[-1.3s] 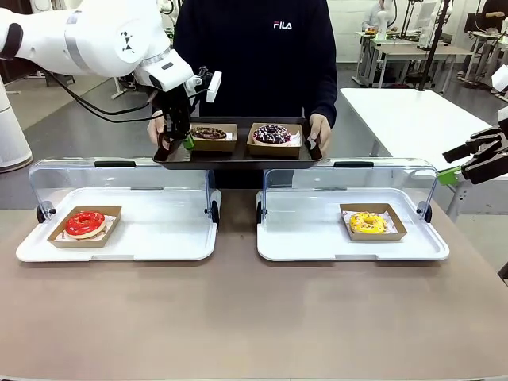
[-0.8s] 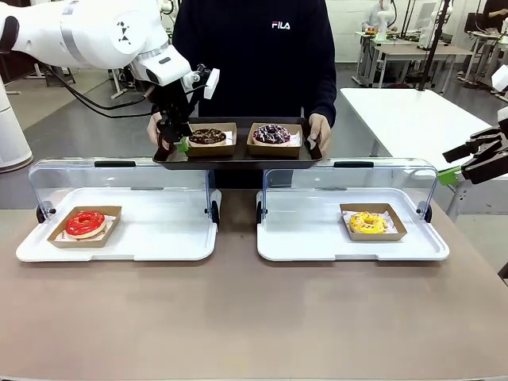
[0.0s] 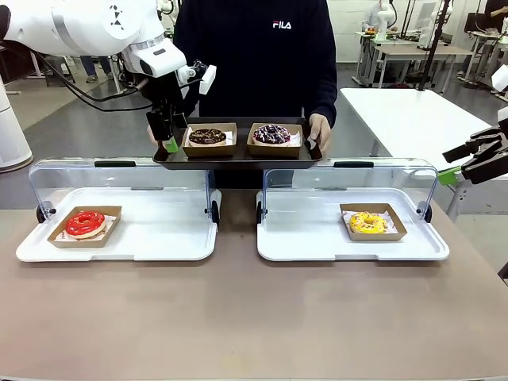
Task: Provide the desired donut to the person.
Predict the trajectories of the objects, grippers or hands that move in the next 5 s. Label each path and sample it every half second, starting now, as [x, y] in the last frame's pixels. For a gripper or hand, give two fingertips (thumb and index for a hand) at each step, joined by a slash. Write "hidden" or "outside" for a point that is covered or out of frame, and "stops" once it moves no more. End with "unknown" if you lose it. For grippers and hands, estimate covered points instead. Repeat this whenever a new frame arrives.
black serving tray: [237, 144] [237, 144] [239, 141] [254, 128] [304, 118] [353, 110] [391, 119] [416, 136] [423, 143] stops
chocolate donut with golden toppings in paper box: [210, 139] [210, 139] [211, 136] [225, 124] [289, 116] [351, 111] [393, 121] [425, 139] [435, 147] stops
dark donut with pink and white sprinkles in paper box: [275, 139] [275, 139] [275, 136] [282, 122] [321, 108] [356, 97] [383, 108] hidden hidden [418, 133] [418, 133]
hand on the left: [160, 131]/[156, 144] [160, 131]/[156, 144] [164, 129]/[160, 143] [184, 120]/[184, 135] [261, 116]/[267, 132] [344, 117]/[352, 131] [402, 134]/[400, 141] [438, 148]/[433, 158] [450, 151]/[445, 164] [447, 151]/[444, 164] outside
hand on the right: [313, 138]/[321, 149] [313, 138]/[321, 149] [312, 135]/[321, 147] [315, 119]/[323, 131] [338, 101]/[345, 108] [358, 87]/[363, 92] [372, 96]/[374, 101] outside outside [399, 113]/[408, 107] outside
robot's left gripper: [174, 150]/[183, 129] [174, 151]/[183, 130] [174, 151]/[183, 130] [174, 151]/[183, 130] [146, 142]/[151, 123] [52, 157]/[57, 139] [11, 181]/[17, 155] [12, 190]/[19, 162] [13, 187]/[20, 159] [11, 188]/[19, 161] [10, 191]/[19, 164]

